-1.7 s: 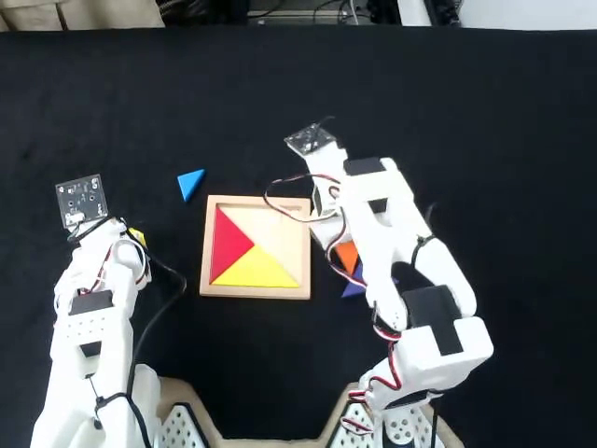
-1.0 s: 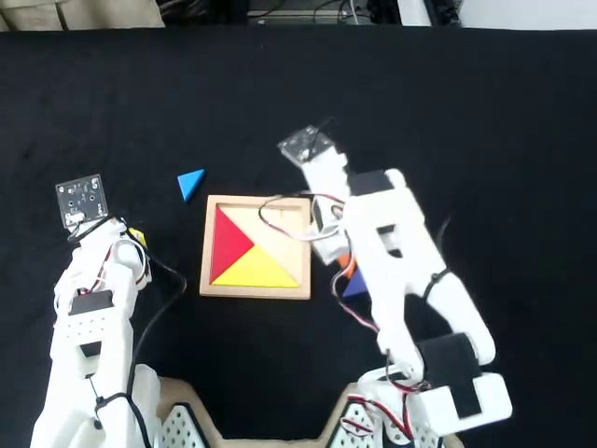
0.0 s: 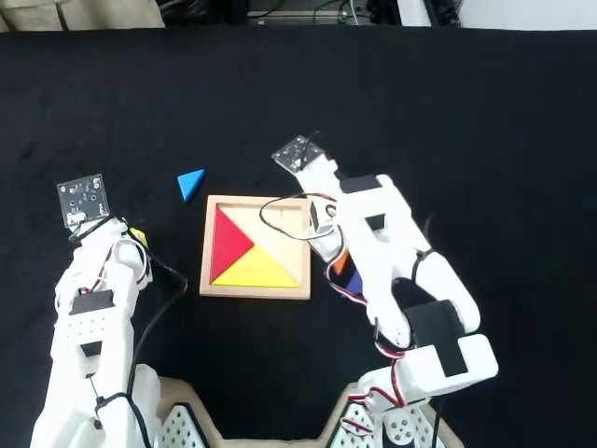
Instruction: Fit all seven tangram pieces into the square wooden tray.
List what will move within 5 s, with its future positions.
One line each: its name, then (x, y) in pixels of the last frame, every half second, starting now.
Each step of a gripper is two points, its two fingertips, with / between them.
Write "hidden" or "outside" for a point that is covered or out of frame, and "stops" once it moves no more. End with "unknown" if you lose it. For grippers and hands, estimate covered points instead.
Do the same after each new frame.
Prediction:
orange parallelogram: (340, 254) (339, 258) (337, 263) (335, 268) stops
right gripper: (328, 251)/(351, 237) (329, 252)/(351, 238) (329, 254)/(351, 241) (327, 255)/(352, 244) (324, 255)/(349, 242) (321, 257)/(345, 243) (317, 260)/(340, 245) (317, 261)/(340, 246) (316, 263)/(340, 248) (317, 267)/(341, 253) (322, 267)/(345, 252)

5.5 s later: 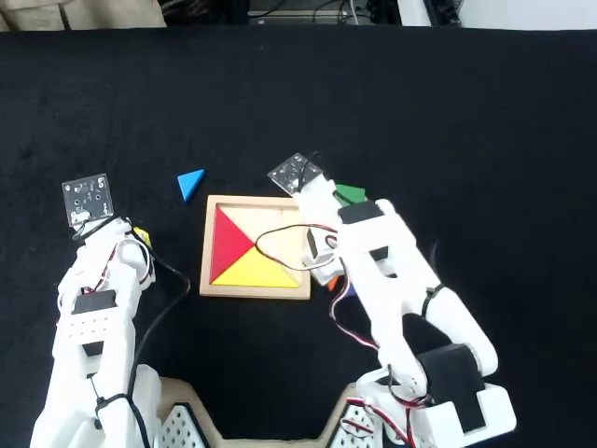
orange parallelogram: (333, 268) (332, 268) (331, 269) (330, 269) (328, 267) (327, 265) (327, 265) (328, 268) (328, 262) (311, 255) (285, 250)
right gripper: (322, 263)/(345, 248) (321, 273)/(344, 258) (319, 259)/(343, 244) (315, 269)/(339, 254) (314, 271)/(338, 256) (314, 270)/(338, 255) (314, 270)/(336, 255) (314, 266)/(335, 252) (313, 259)/(334, 245) (296, 251)/(317, 237) (272, 246)/(293, 232)

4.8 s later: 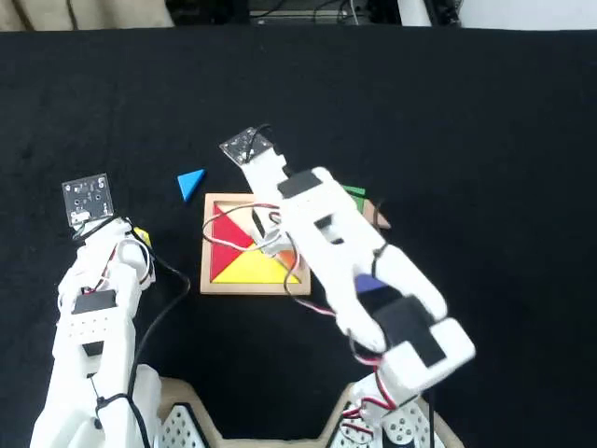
orange parallelogram: (285, 250) (285, 250) (285, 249) (285, 248) (288, 241) (285, 241) (281, 240) (279, 238) (282, 241) (286, 247) (289, 252)
right gripper: (272, 245)/(293, 231) (272, 246)/(292, 232) (271, 247)/(292, 232) (271, 247)/(291, 232) (275, 238)/(296, 224) (264, 229)/(287, 213) (257, 227)/(279, 210) (256, 225)/(273, 211) (274, 224)/(292, 211) (297, 224)/(315, 210) (320, 224)/(339, 210)

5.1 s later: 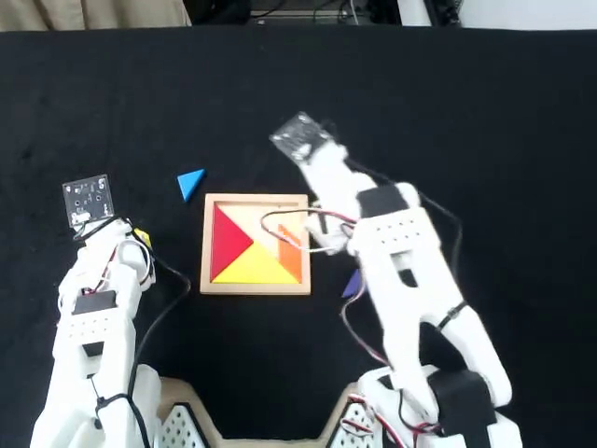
purple triangle: (367, 281) (367, 281) (367, 281) (366, 281) (365, 282) (353, 273) (299, 225) (285, 214) (289, 217) (289, 217) hidden
right gripper: (325, 224)/(344, 210) (341, 244)/(353, 224) (358, 264)/(361, 238) (364, 277)/(364, 249) (363, 285)/(364, 259) (352, 283)/(354, 258) (296, 235)/(306, 214) (279, 224)/(292, 204) stops

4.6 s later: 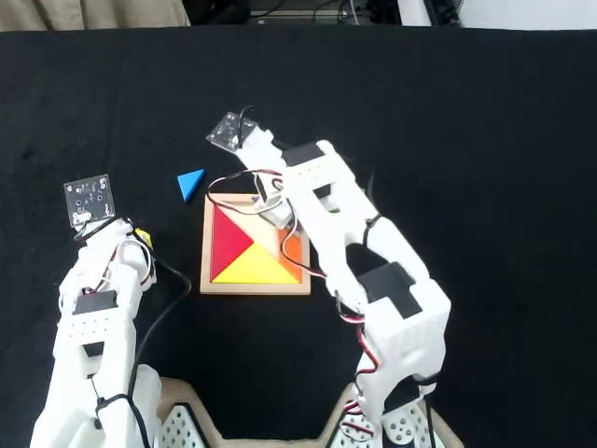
right gripper: (281, 226)/(295, 206) (280, 229)/(293, 208) (279, 231)/(292, 209) (279, 233)/(292, 210) (280, 234)/(292, 211) (279, 235)/(292, 212) (275, 241)/(288, 217) (302, 236)/(320, 216) (350, 224)/(375, 209) (360, 222)/(384, 209) (360, 221)/(381, 210)

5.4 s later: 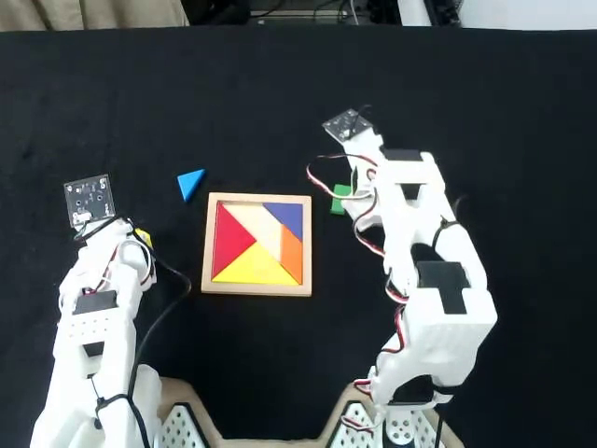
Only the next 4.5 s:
right gripper: (362, 218)/(378, 209) (364, 195)/(380, 188) (295, 215)/(312, 213) (266, 227)/(283, 229) (263, 233)/(282, 237) (261, 223)/(283, 226) (259, 216)/(284, 217) (260, 217)/(282, 214) (261, 218)/(279, 211) (312, 197)/(334, 191)

